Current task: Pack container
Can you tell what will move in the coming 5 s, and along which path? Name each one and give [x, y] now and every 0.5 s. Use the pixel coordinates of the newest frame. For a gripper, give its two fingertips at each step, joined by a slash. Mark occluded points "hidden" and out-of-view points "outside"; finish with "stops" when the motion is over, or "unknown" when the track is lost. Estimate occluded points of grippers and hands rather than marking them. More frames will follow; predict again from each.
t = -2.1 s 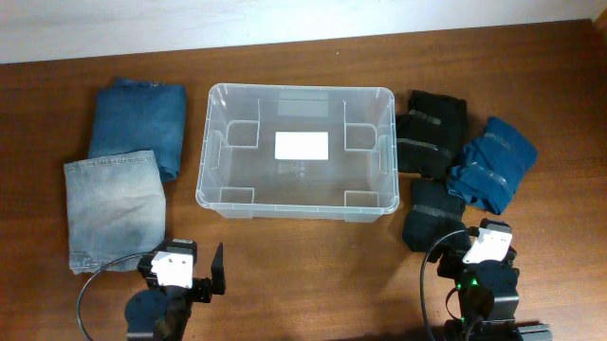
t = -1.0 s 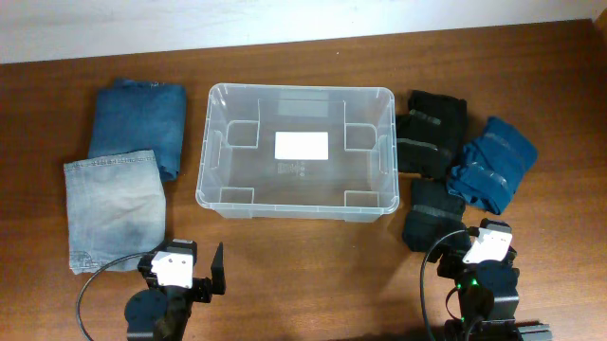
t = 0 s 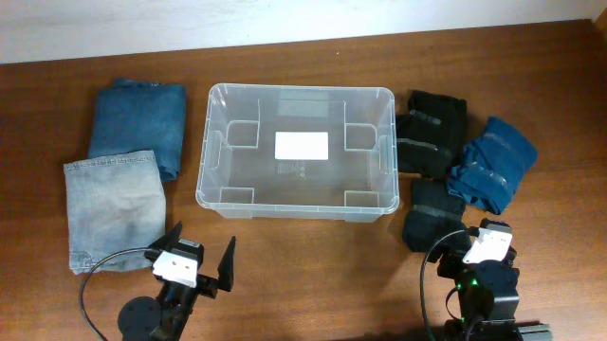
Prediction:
light blue folded jeans: [116, 211] [116, 211] [116, 211] [116, 211] [116, 211] [116, 211] [120, 209] [119, 196] [76, 156] [136, 109] [273, 98]
robot's left gripper: [183, 224]/[233, 238] [163, 219]/[218, 230] [96, 171]/[161, 162] [33, 224]/[75, 185] [52, 252]/[77, 215] [74, 253]/[97, 222] [94, 234]/[105, 220] [108, 225]/[109, 223] [58, 165]/[62, 162] [112, 126]/[118, 126] [250, 99]/[255, 98]

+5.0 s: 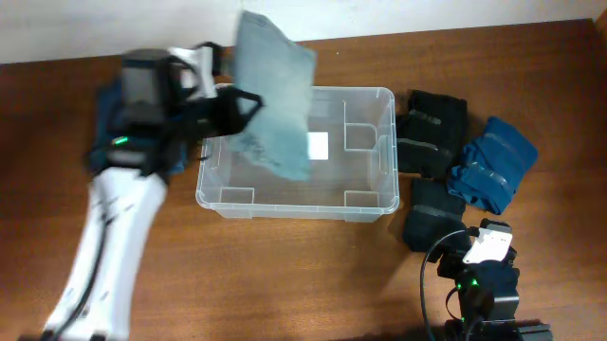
light blue folded jeans: [273, 98] [331, 127] [347, 149] [339, 158] [329, 163] stops
robot's left gripper: [250, 99]/[255, 98] [331, 128]/[336, 126] [340, 145]/[346, 143] [305, 168]/[345, 153] [291, 140]/[337, 135] [299, 156]/[299, 156] [317, 183]/[317, 183] [301, 153]/[312, 162] [94, 111]/[135, 97] [83, 161]/[104, 138] [101, 157]/[118, 139]

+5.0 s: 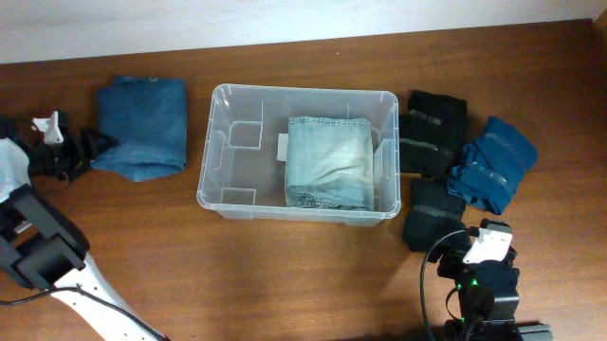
dark blue folded jeans: [140, 128] [150, 123] [157, 134] [111, 134] [226, 118] [286, 128] [285, 134] [274, 141] [265, 148] [257, 155] [250, 163]
clear plastic bin: [300, 153] [300, 153] [300, 153] [300, 153] [300, 153] [300, 153] [298, 147] [295, 147] [291, 148] [287, 150] [281, 155]
robot's left gripper: [101, 157]/[118, 139] [116, 143]/[116, 143] [119, 154]/[121, 151] [71, 110]/[77, 107] [194, 75]/[202, 74] [277, 85]/[285, 83] [245, 114]/[253, 111] [206, 130]/[225, 125] [224, 91]/[238, 90] [239, 147]/[250, 147] [228, 163]/[239, 163]

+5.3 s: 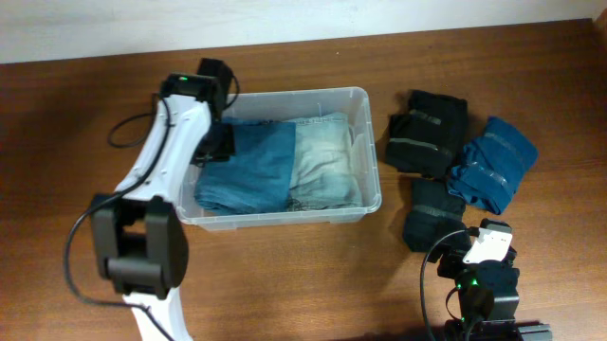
light blue folded jeans: [316, 162] [301, 162] stops
dark blue folded jeans: [246, 168] [230, 169] stops
clear plastic bin: [278, 157] [261, 159] stops
blue taped clothing bundle: [492, 165] [492, 165] [492, 165] [492, 165] [492, 165] [492, 165] [492, 165] [492, 165] [489, 164] [475, 155] [429, 122]
robot's left gripper: [199, 160]/[215, 159] [161, 154]/[182, 151] [54, 145]/[115, 120] [41, 178]/[112, 148] [46, 192]/[117, 162] [52, 210]/[123, 182] stops
robot's right gripper: [441, 223]/[489, 233] [441, 223]/[489, 233] [441, 223]/[489, 233] [441, 223]/[489, 233] [424, 216]/[470, 219] [413, 206]/[454, 202] [418, 147]/[462, 155] [518, 147]/[534, 185] [504, 168]/[515, 197] [496, 172]/[497, 175] [468, 125]/[469, 125]

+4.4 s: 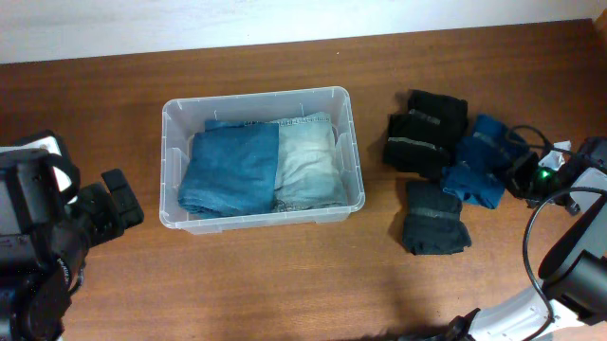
blue taped clothing bundle: [484, 162] [438, 129] [357, 115] [311, 136] [309, 151] stops
robot's right gripper: [494, 172]/[496, 175] [494, 126]/[495, 127] [360, 121]/[361, 121] [313, 130]/[315, 131] [315, 132]/[331, 139] [321, 136]/[321, 136] [323, 169]/[331, 168] [384, 109]/[432, 115] [452, 118]/[485, 142] [427, 135]/[444, 152] [433, 138]/[436, 141]

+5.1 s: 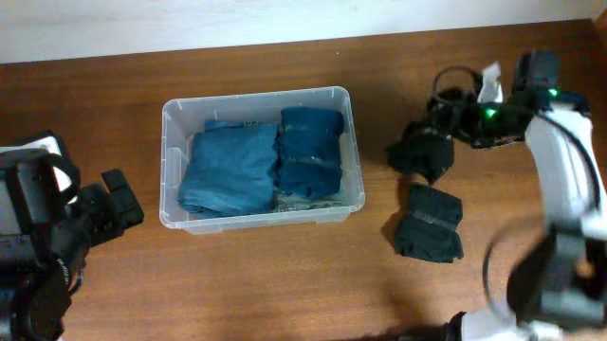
large black taped clothing bundle: [430, 136] [316, 107] [221, 150] [224, 167] [220, 167] [234, 169] stops
small black taped clothing bundle: [429, 224] [429, 224] [429, 224] [429, 224] [429, 224] [429, 224] [429, 224] [429, 224] [425, 221] [421, 217] [417, 213]
robot's right gripper: [433, 121]/[436, 123] [306, 108]/[309, 107] [223, 149]/[225, 148] [210, 164]/[212, 164] [215, 176]/[239, 168] [249, 151]/[265, 146] [243, 170]/[244, 170] [241, 157]/[266, 150] [419, 120]/[457, 139] [429, 204]/[461, 230] [418, 215]/[436, 232]

